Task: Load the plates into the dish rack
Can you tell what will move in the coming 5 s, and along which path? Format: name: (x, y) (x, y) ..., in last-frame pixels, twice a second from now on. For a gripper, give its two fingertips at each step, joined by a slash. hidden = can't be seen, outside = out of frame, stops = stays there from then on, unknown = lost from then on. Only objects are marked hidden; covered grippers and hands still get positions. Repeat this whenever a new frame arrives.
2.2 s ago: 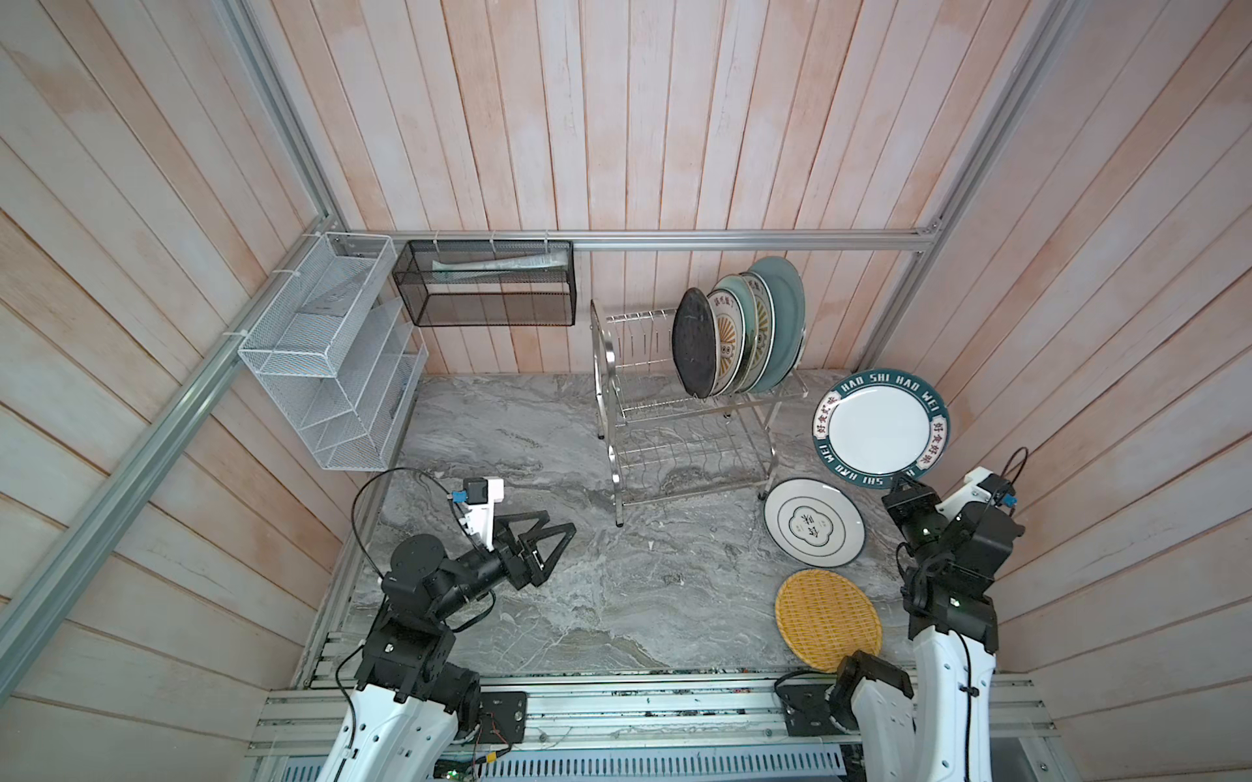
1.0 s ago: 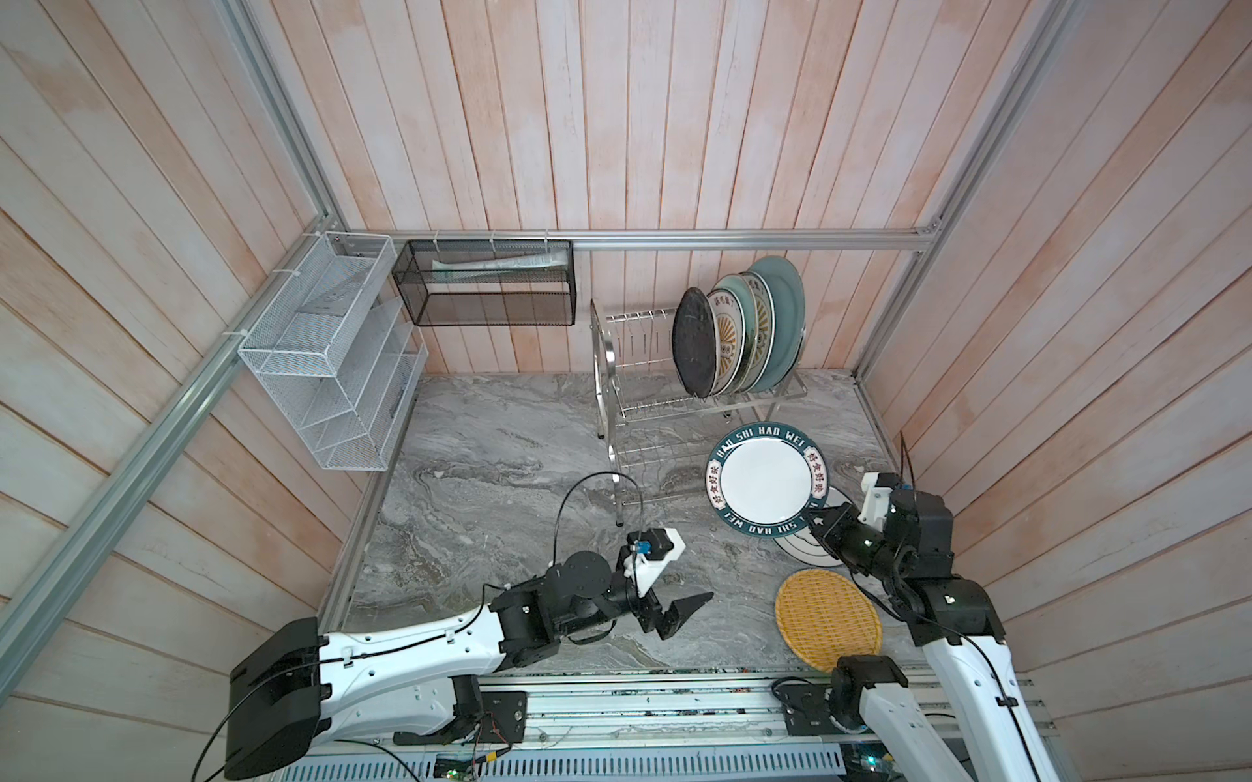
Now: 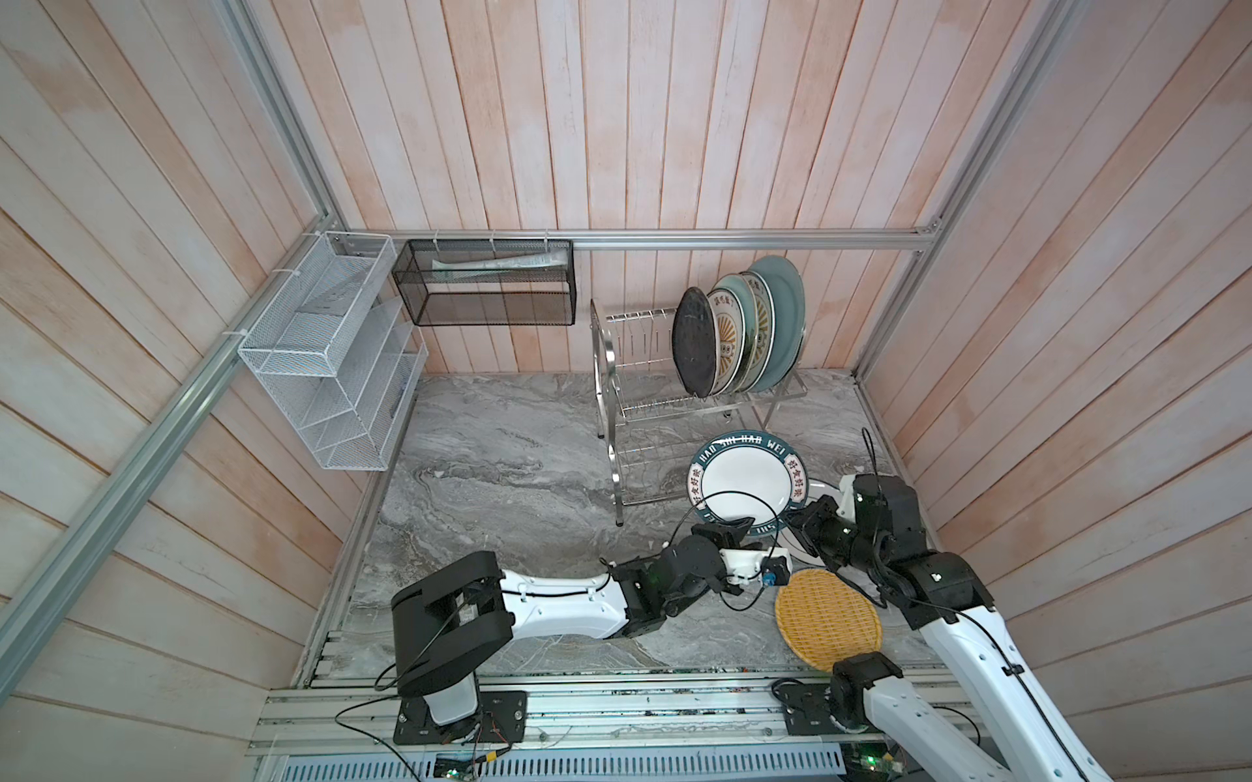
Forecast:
white plate with green lettered rim: (747, 485) (740, 494) (732, 503) (721, 523) (734, 454) (708, 341) (694, 332) (682, 332) (674, 333) (677, 334) (683, 338)
left gripper: (753, 520)/(751, 545) (746, 530)/(744, 548) (738, 540)/(736, 551) (705, 556)/(708, 562) (715, 495)/(724, 500) (708, 373)/(718, 374) (696, 360)/(706, 360) (685, 355)/(695, 355) stops
right gripper: (782, 514)/(790, 524) (781, 492)/(792, 510) (780, 471)/(793, 495) (792, 448)/(803, 485) (789, 463)/(799, 511) (776, 484)/(791, 536) (771, 495)/(790, 548) (766, 506)/(789, 560) (763, 515)/(788, 570) stops

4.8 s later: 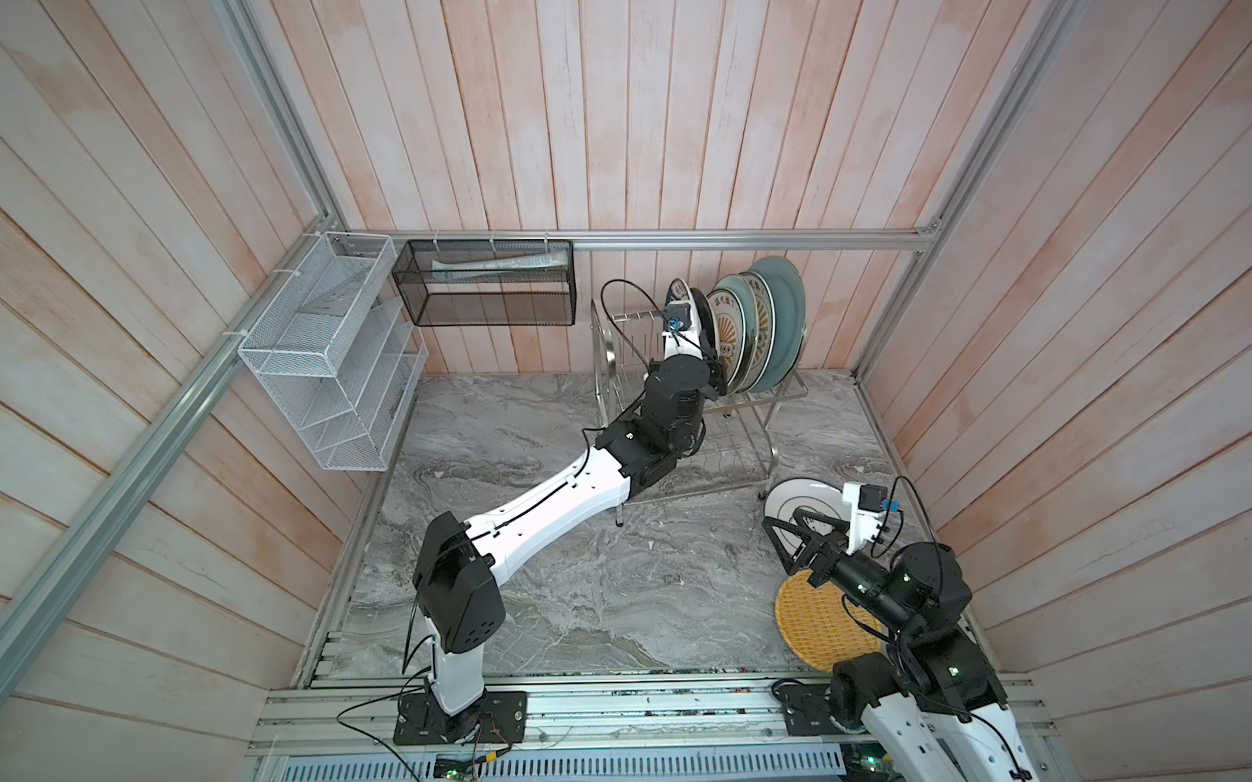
left gripper: (683, 352)/(692, 352) (682, 351)/(696, 351) (669, 342)/(708, 343) (614, 329)/(658, 332) (580, 444)/(631, 475) (586, 510)/(628, 550) (593, 521)/(629, 564) (594, 524)/(629, 569) (590, 524)/(623, 571) (585, 522)/(620, 568) (579, 517)/(616, 560)
right gripper: (763, 518)/(788, 573) (763, 520)/(790, 575) (765, 515)/(790, 569) (772, 494)/(789, 542) (824, 486)/(825, 518) (858, 507)/(854, 529) (854, 512)/(857, 536) (842, 517)/(852, 543) (835, 521)/(846, 548) (832, 535)/(842, 553) (846, 523)/(851, 533)

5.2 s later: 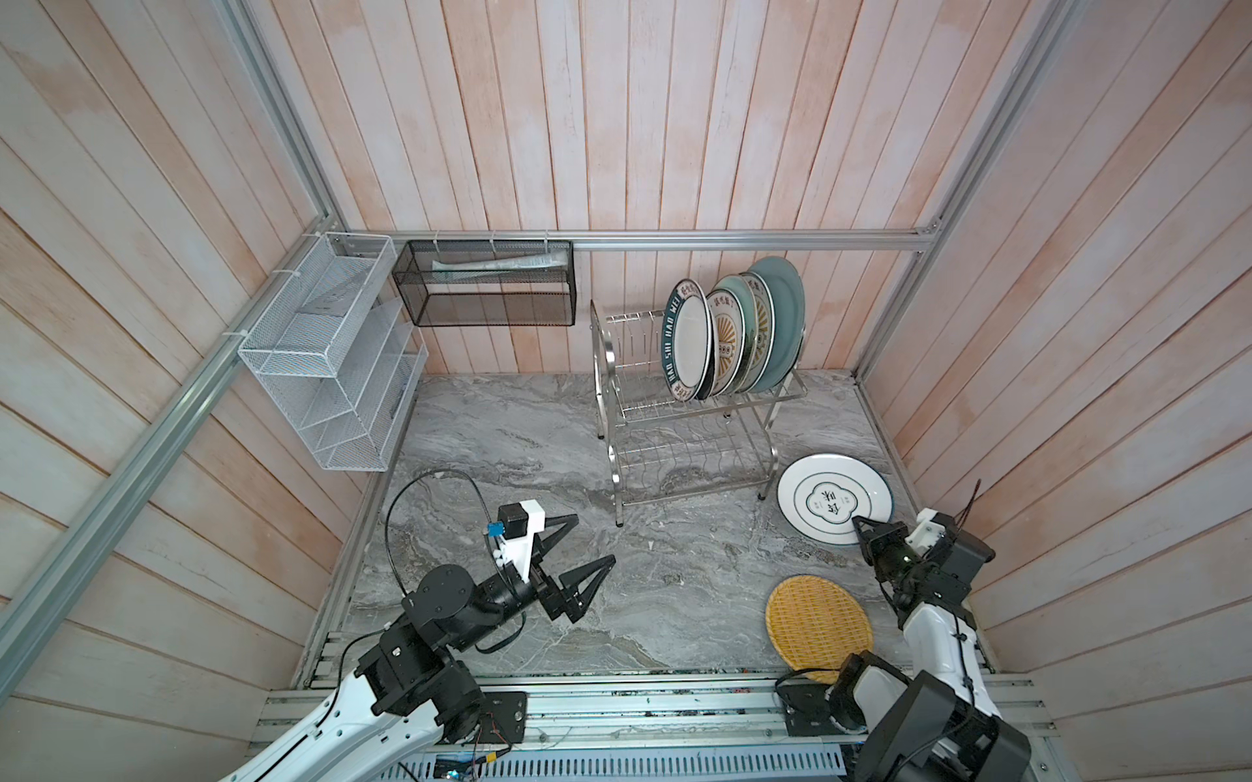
white plate with thin dark rim: (835, 499) (816, 492) (797, 489) (783, 497) (778, 499) (779, 500) (771, 511) (747, 528) (732, 490) (708, 390) (679, 327)
left gripper: (577, 516)/(614, 557) (641, 513)/(676, 555) (703, 512)/(734, 556) (752, 520)/(768, 564) (782, 524)/(783, 548) (789, 527)/(789, 541) (784, 537)/(786, 546) (741, 551)/(745, 559) (717, 518)/(723, 525) (705, 418)/(713, 421) (685, 351)/(695, 352)
right gripper: (853, 516)/(857, 526) (836, 510)/(841, 518) (819, 506)/(825, 514) (807, 512)/(813, 520) (802, 513)/(808, 523) (802, 517)/(810, 530) (799, 510)/(813, 536) (795, 477)/(811, 508) (794, 457)/(810, 493) (789, 469)/(807, 512) (783, 481)/(803, 530)

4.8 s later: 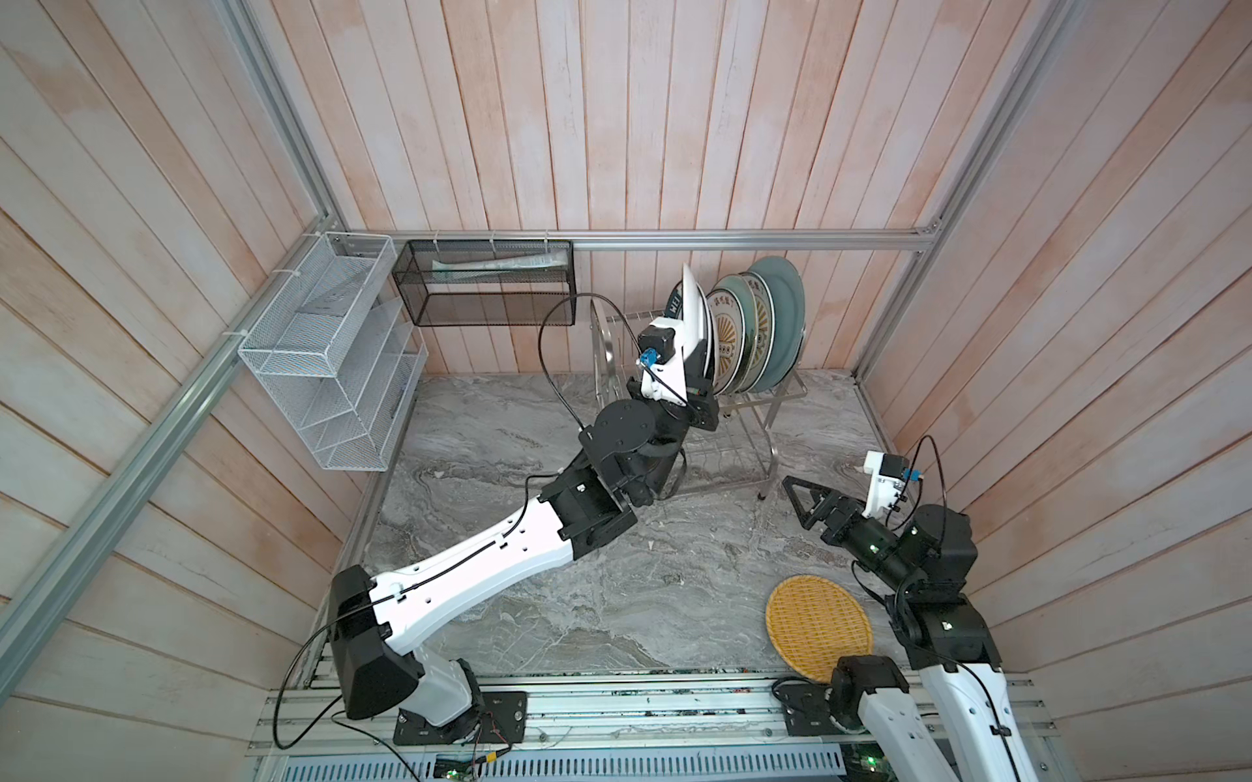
white plate with thin dark rim: (691, 330) (661, 323) (661, 334) (661, 336) (664, 339) stops
left gripper: (694, 356)/(704, 358) (671, 344)/(681, 344) (667, 352)/(677, 352) (667, 352)/(677, 352) (671, 354)/(681, 354) (671, 355)/(686, 355) (662, 347)/(698, 348) (648, 332)/(689, 333) (613, 330)/(654, 335) (586, 420)/(634, 443) (593, 483)/(637, 508)
right gripper: (785, 477)/(804, 526) (780, 487)/(802, 536) (780, 489)/(804, 540) (780, 491)/(804, 542) (780, 493)/(804, 544) (782, 496)/(805, 545) (789, 493)/(810, 543) (791, 494)/(810, 544) (795, 504)/(810, 547) (811, 528)/(818, 555) (831, 562)/(845, 592)

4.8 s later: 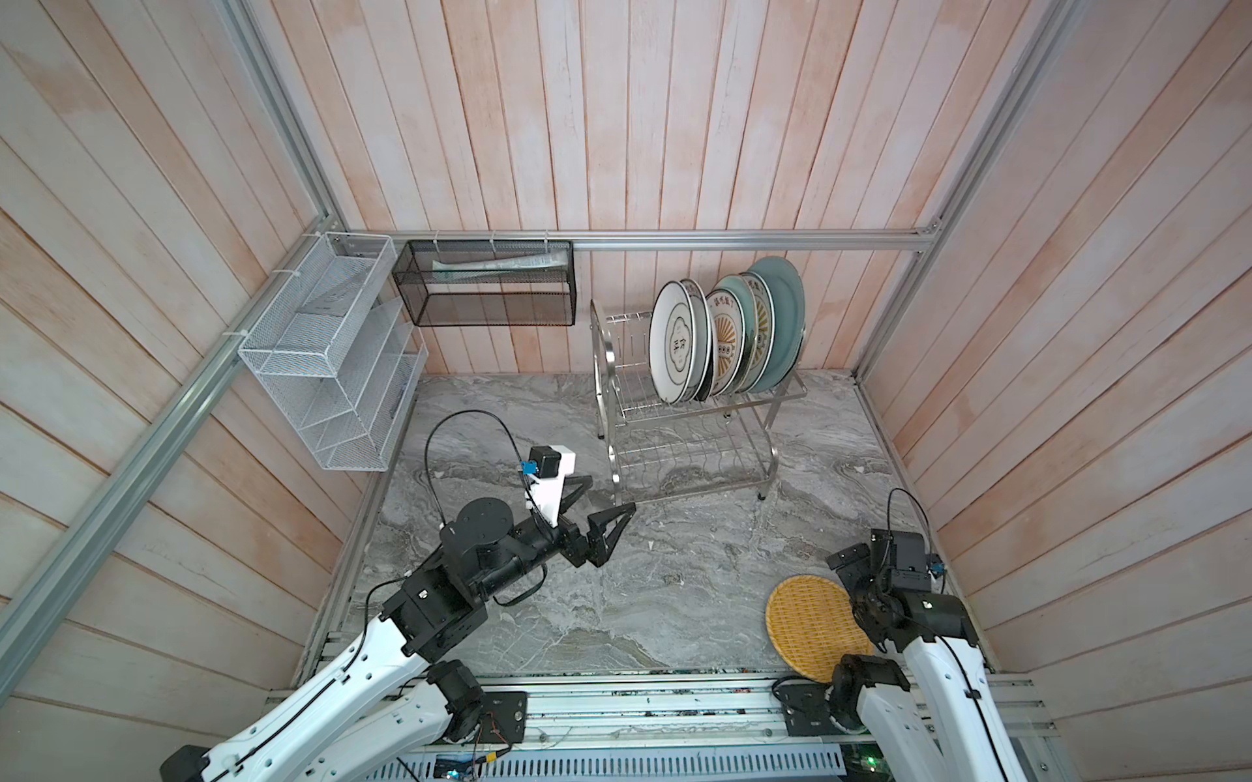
yellow woven plate: (820, 628) (805, 624) (755, 622) (743, 622) (743, 622) (743, 622) (741, 624) (714, 602) (690, 542) (694, 518) (696, 515)
left gripper: (591, 479)/(636, 504) (596, 489)/(639, 514) (598, 489)/(643, 511) (606, 508)/(647, 527) (649, 551)/(673, 571) (687, 585)/(697, 599) (700, 594)/(704, 598) (673, 581)/(677, 586) (644, 531)/(646, 537) (648, 512)/(651, 518) (648, 509)/(651, 516)
right gripper: (827, 559)/(841, 583) (836, 566)/(851, 605) (779, 551)/(801, 597) (768, 558)/(791, 596) (763, 563)/(789, 597) (759, 564)/(786, 597) (759, 563)/(786, 596) (755, 540)/(773, 565) (750, 516)/(771, 550) (724, 526)/(745, 553) (730, 524)/(740, 539)

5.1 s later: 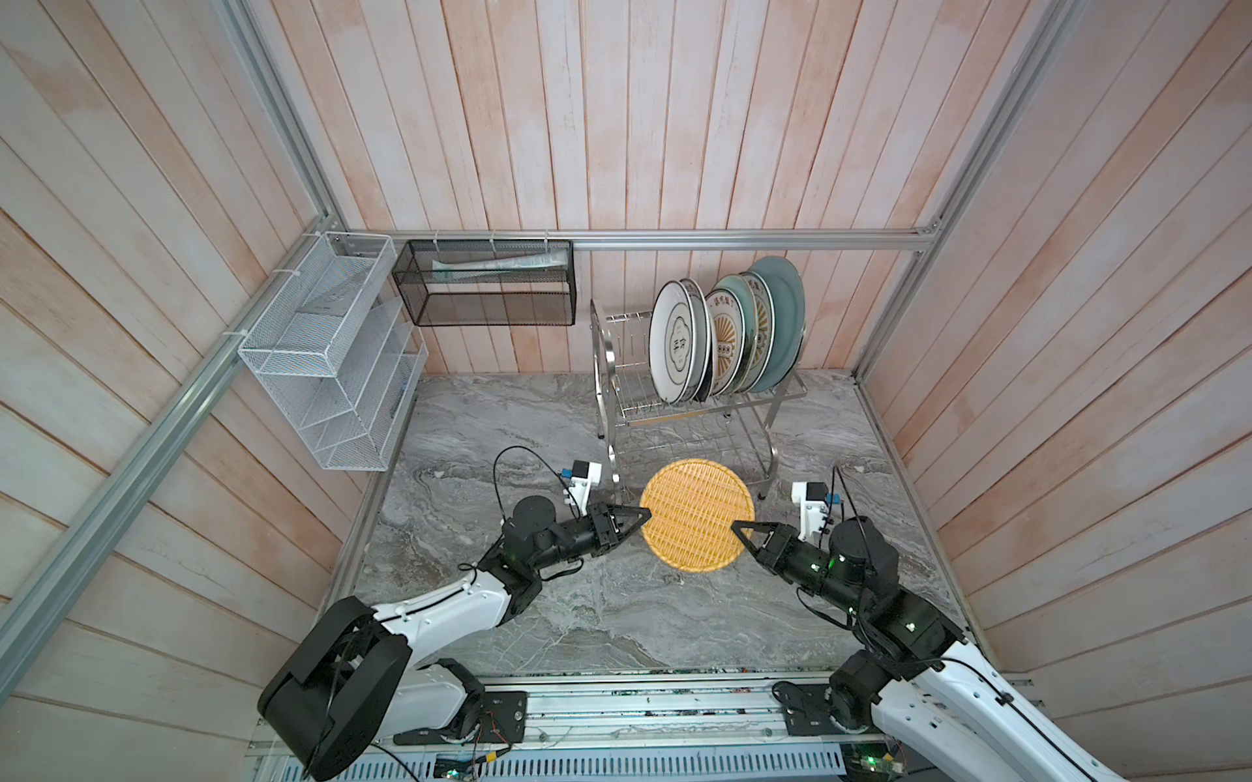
yellow woven plate: (696, 514) (777, 422) (745, 283) (661, 290) (646, 321) (651, 335) (652, 340) (650, 346) (650, 350) (657, 352) (661, 352)
left gripper: (648, 508)/(651, 516) (569, 497)/(589, 504) (536, 491)/(573, 497) (528, 491)/(571, 495) (525, 491)/(570, 501) stops
right gripper: (732, 524)/(739, 536) (816, 446)/(824, 459) (786, 303)/(792, 317) (668, 309)/(676, 315) (642, 336)/(652, 336) (644, 346)/(654, 346) (644, 350)/(654, 350) (640, 354)/(650, 354) (634, 358)/(644, 358) (644, 362)/(653, 362) (642, 366)/(653, 366)

